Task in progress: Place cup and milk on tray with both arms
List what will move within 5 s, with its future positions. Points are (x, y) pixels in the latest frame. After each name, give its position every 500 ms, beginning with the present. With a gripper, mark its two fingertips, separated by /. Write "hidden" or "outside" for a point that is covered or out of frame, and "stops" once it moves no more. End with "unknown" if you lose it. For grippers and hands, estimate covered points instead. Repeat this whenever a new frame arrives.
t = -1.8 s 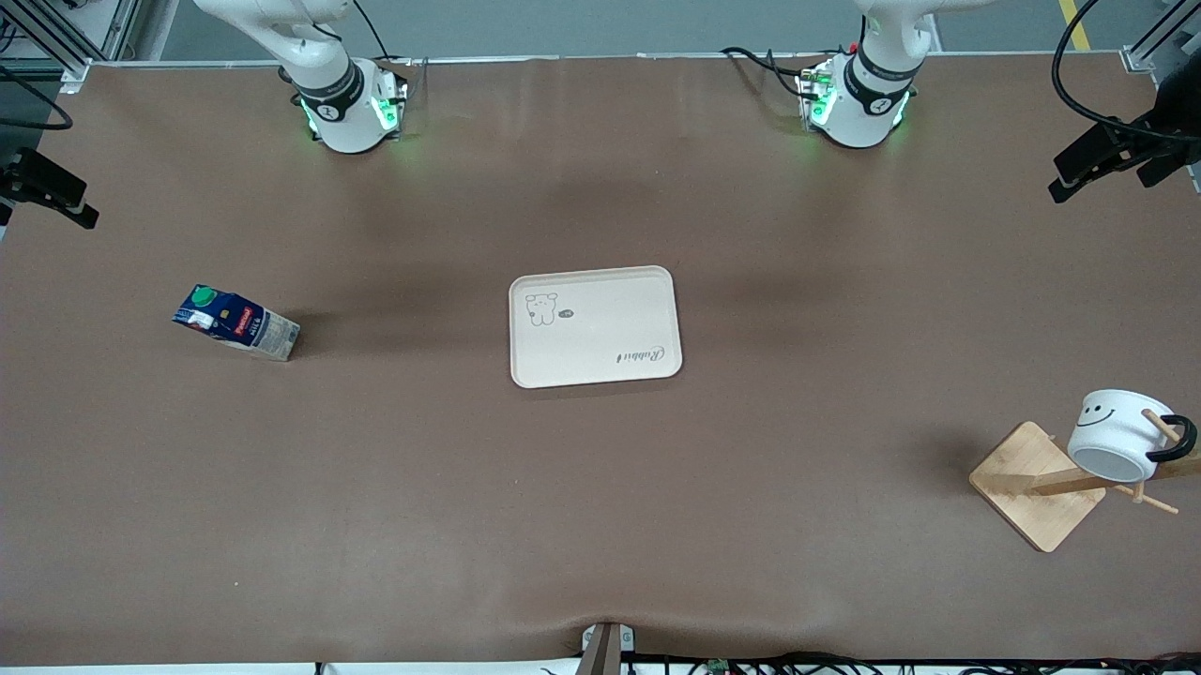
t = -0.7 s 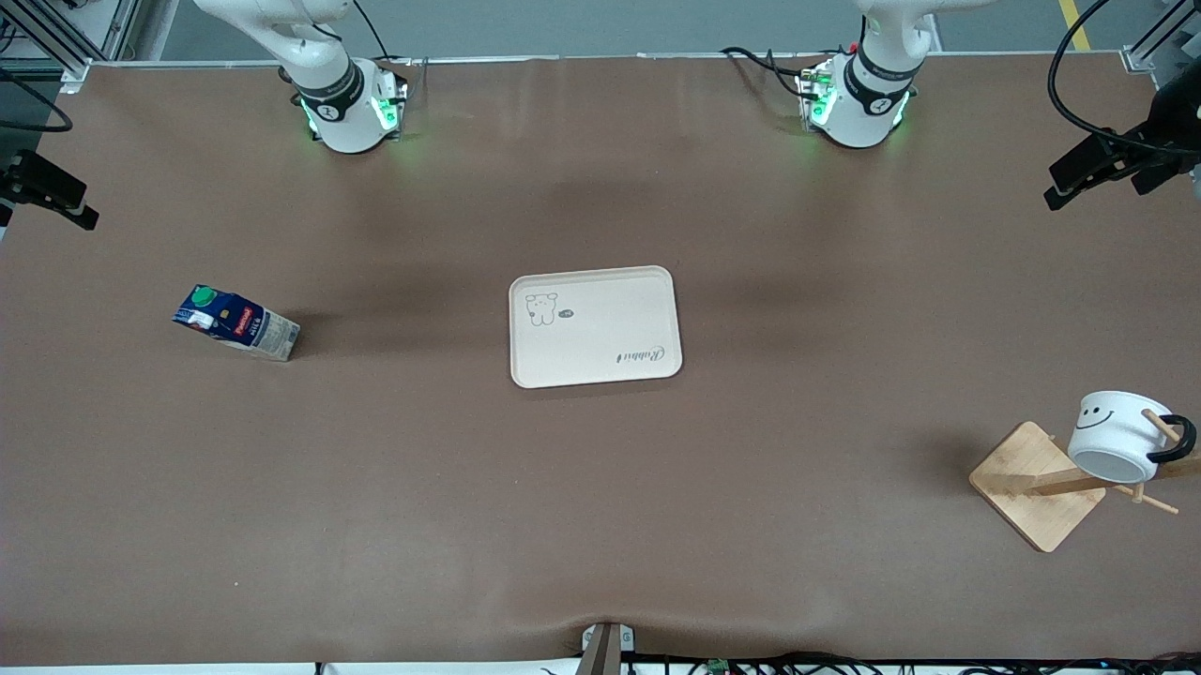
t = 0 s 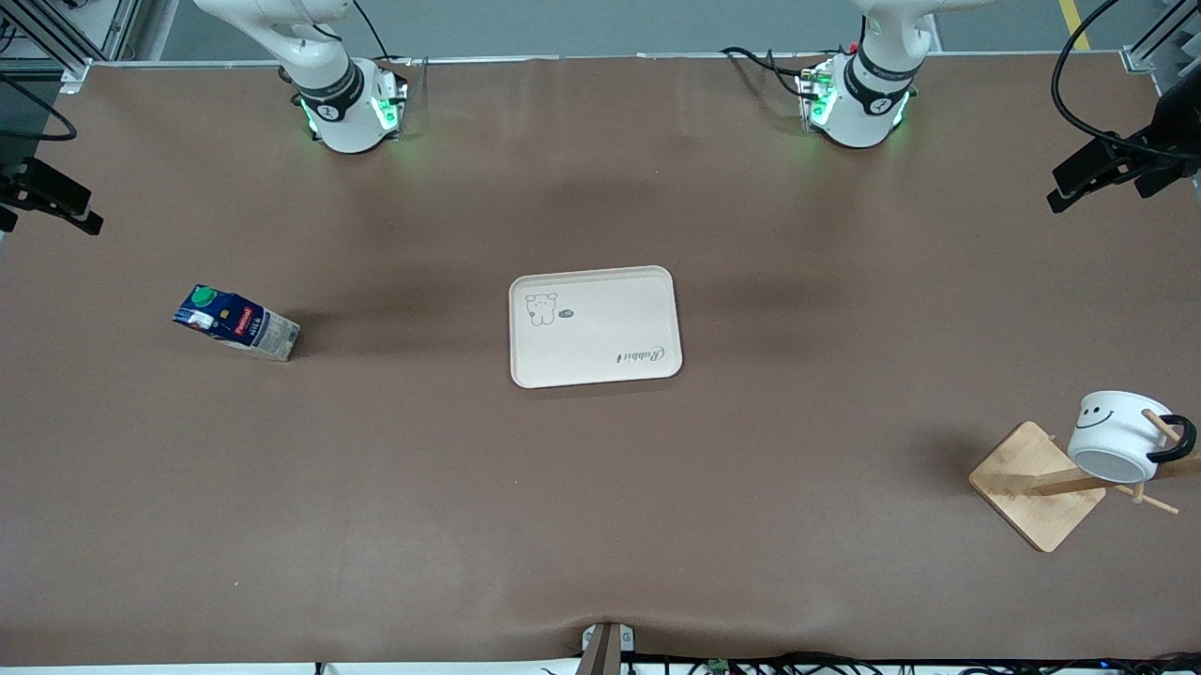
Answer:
robot's left gripper: (1056, 206)/(1136, 192) (1065, 219)/(1144, 204) (1058, 240)/(1135, 226) (1033, 276)/(1106, 263) (1078, 335)/(1152, 320) (1129, 357)/(1199, 356) (1115, 366)/(1174, 376) (1114, 397)/(1170, 410) (1109, 420)/(1132, 427) (1099, 422)/(1104, 424) (1091, 427)/(1096, 428)
robot's right gripper: (17, 225)/(96, 228) (28, 235)/(106, 238) (57, 251)/(130, 253) (77, 275)/(147, 277) (73, 275)/(144, 278) (65, 276)/(137, 278) (59, 278)/(133, 280) (66, 285)/(139, 286) (79, 304)/(150, 305) (89, 308)/(158, 308) (97, 300)/(163, 301)

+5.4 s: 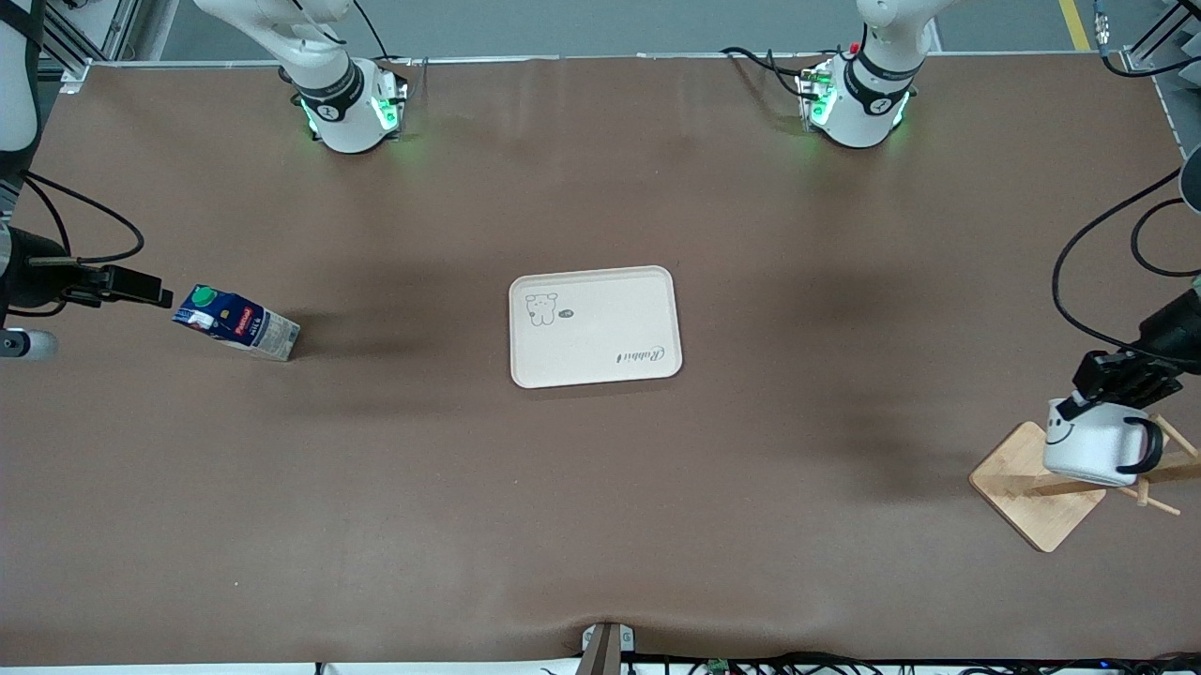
white smiley cup: (1098, 443) (1048, 433) (996, 423) (861, 383) (794, 360) hidden hidden (646, 298) stops
blue milk carton: (238, 323) (238, 323) (238, 323) (238, 323) (238, 323) (236, 322) (232, 322) (227, 325) (270, 326) (355, 326) (441, 323)
robot's left gripper: (1065, 414)/(1070, 415) (1028, 410)/(1033, 411) (960, 398)/(966, 397) (827, 360)/(833, 360) (715, 317)/(720, 315) (639, 295)/(643, 293) (626, 291)/(630, 289) (615, 284)/(619, 282) (608, 291)/(616, 287) (631, 345)/(670, 319) (761, 367)/(812, 335)
robot's right gripper: (102, 300)/(167, 300) (99, 300)/(163, 302) (106, 301)/(165, 306) (143, 305)/(195, 312) (164, 294)/(214, 302) (171, 302)/(219, 311) (177, 307)/(206, 313) (157, 311)/(185, 315) (201, 317)/(227, 323) (296, 313)/(324, 319) (407, 308)/(436, 312)

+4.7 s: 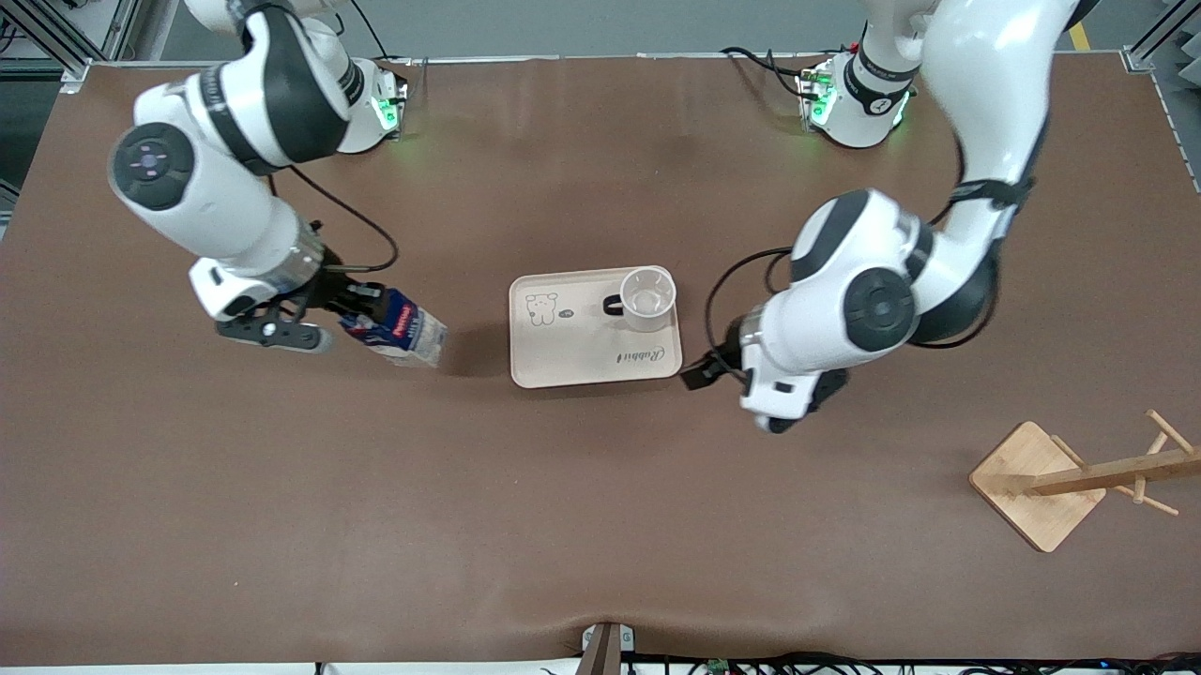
blue milk carton: (394, 326) (479, 320) (529, 313) (541, 308) stops
robot's left gripper: (691, 368)/(738, 335) (828, 365)/(883, 335) (1021, 342)/(1085, 317) (1069, 301)/(1145, 277) (1101, 242)/(1189, 231) (1077, 212)/(1159, 200) stops
robot's right gripper: (351, 313)/(380, 317) (450, 306)/(479, 309) (496, 300)/(524, 302) (515, 295)/(542, 296) (504, 293)/(559, 294) (503, 310)/(563, 311) (409, 297)/(476, 306) (371, 283)/(444, 294) (280, 268)/(352, 289) (190, 236)/(269, 250) (71, 242)/(148, 243)

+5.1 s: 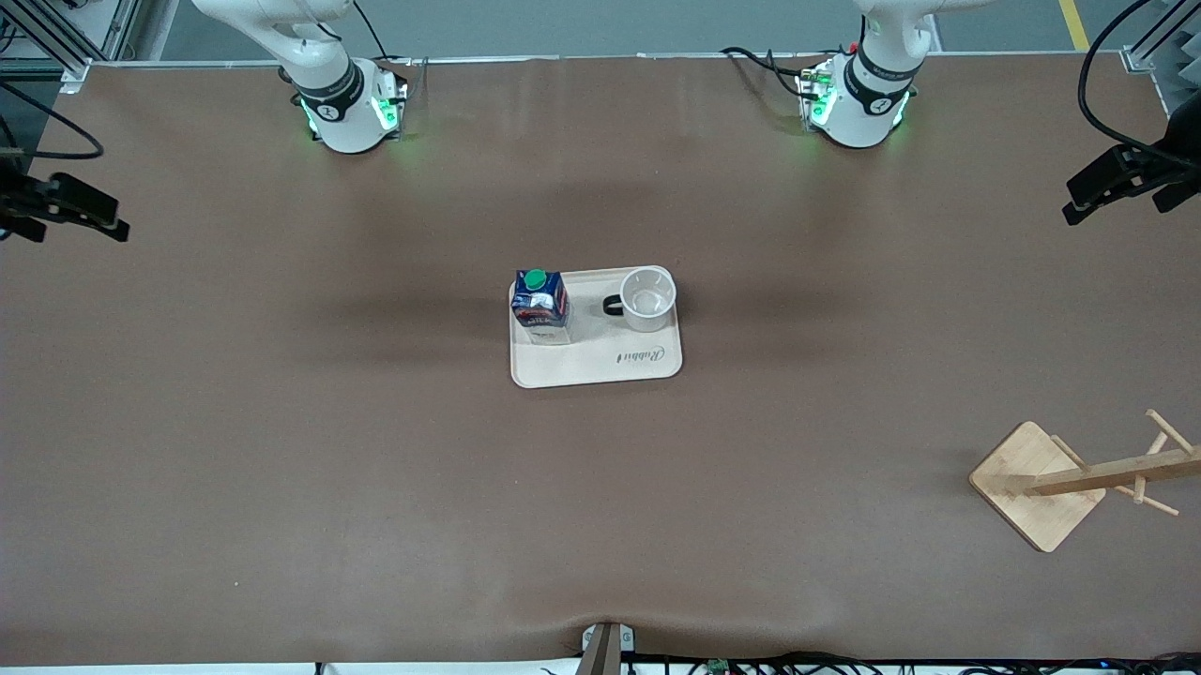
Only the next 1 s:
robot's left gripper: (1070, 218)/(1152, 206) (1028, 214)/(1110, 205) (1029, 214)/(1110, 204)
robot's right gripper: (44, 234)/(122, 233) (14, 231)/(94, 229) (27, 233)/(108, 227)

